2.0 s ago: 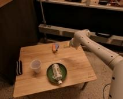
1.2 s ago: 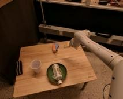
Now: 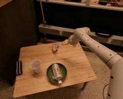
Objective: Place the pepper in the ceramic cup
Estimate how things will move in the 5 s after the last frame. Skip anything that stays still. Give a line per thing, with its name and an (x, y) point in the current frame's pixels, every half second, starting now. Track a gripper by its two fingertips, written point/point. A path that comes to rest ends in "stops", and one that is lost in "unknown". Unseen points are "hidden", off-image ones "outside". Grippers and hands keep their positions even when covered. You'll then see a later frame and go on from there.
orange carrot: (54, 49) (54, 49) (54, 49) (54, 49) (54, 49) (54, 49) (53, 48) (52, 48) (52, 48) (52, 47) (52, 44)
robot's right gripper: (71, 46)/(61, 45) (64, 44)/(53, 44) (58, 44)/(47, 46) (57, 45)/(47, 47) (57, 46)/(46, 48) (56, 48)/(47, 50) (53, 50)/(50, 50) (52, 50)/(51, 51) (52, 50)/(51, 51) (54, 50)/(53, 50) (56, 45)/(55, 45)

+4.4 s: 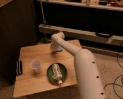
orange carrot: (52, 48) (52, 45) (53, 41) (48, 44) (42, 50) (41, 55) (40, 59) (37, 61) (33, 60) (29, 58) (28, 58)
robot's right gripper: (53, 50)/(52, 51) (56, 46)/(55, 46) (55, 46)/(54, 46) (52, 47)/(52, 48) (45, 55)/(45, 56) (49, 60)/(49, 61) (49, 63)/(49, 64) (42, 65)/(42, 66) (37, 64)/(37, 65) (35, 63)/(35, 64) (32, 63)/(33, 64)

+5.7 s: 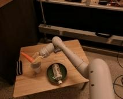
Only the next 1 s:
orange carrot: (28, 58) (30, 55) (31, 60)
robot's right gripper: (33, 62)/(33, 63) (33, 58)/(35, 64) (34, 57)/(37, 65)

